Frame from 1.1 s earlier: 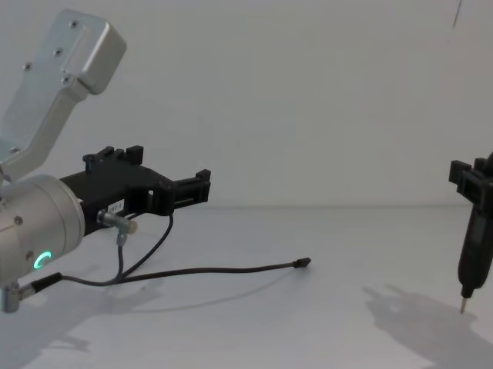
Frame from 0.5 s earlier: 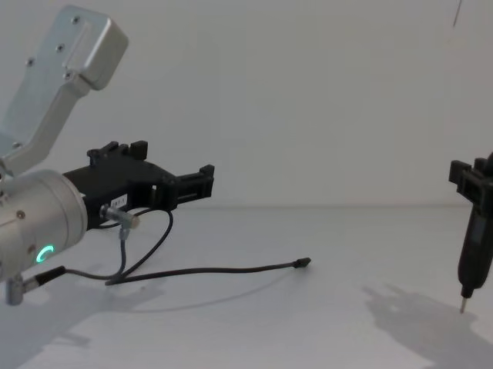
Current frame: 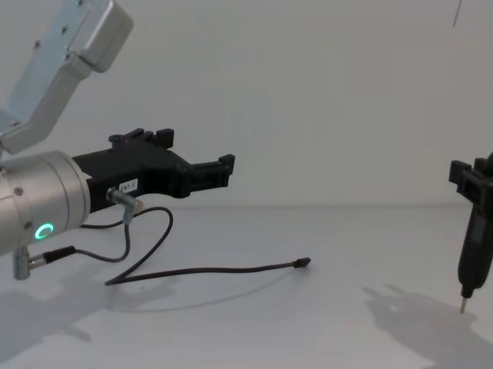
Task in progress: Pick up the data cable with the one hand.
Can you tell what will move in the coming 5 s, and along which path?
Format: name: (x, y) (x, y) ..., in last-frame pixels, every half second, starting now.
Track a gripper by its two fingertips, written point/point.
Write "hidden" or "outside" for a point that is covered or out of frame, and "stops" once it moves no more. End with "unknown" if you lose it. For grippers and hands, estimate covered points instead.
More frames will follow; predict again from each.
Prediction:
black data cable: (156, 249) (156, 249) (156, 249) (156, 249) (156, 249) (154, 248) (149, 245) (146, 241) (136, 229) (127, 217) (125, 214)
left gripper: (168, 136)/(230, 162) (183, 165)/(234, 199) (197, 194)/(238, 236) (212, 223)/(243, 273) (217, 223)/(245, 279) (215, 232)/(237, 274) (218, 244)/(228, 263) (215, 240)/(218, 249) (193, 207)/(196, 217) (170, 175)/(174, 185) (162, 162)/(165, 172)

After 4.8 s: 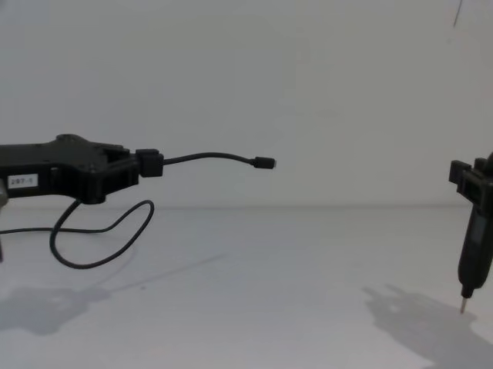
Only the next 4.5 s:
black data cable: (121, 209) (130, 222) (140, 234) (147, 243) (150, 244) stops
black voltage tester pen: (480, 228) (478, 223) (476, 218) (462, 196) (427, 157) (405, 140) (397, 135) (391, 139) (391, 138) (387, 137)
left gripper: (157, 155)/(161, 165) (168, 172)/(172, 182) (180, 188)/(183, 199) (188, 199)/(191, 210) (192, 200)/(194, 212) stops
right gripper: (454, 171)/(478, 168) (452, 166)/(476, 163) (450, 161)/(473, 158) (437, 137)/(461, 136) (407, 98)/(431, 100) (387, 81)/(410, 84) (380, 75)/(403, 80) (375, 79)/(397, 83) (374, 76)/(397, 81) (371, 75)/(394, 80)

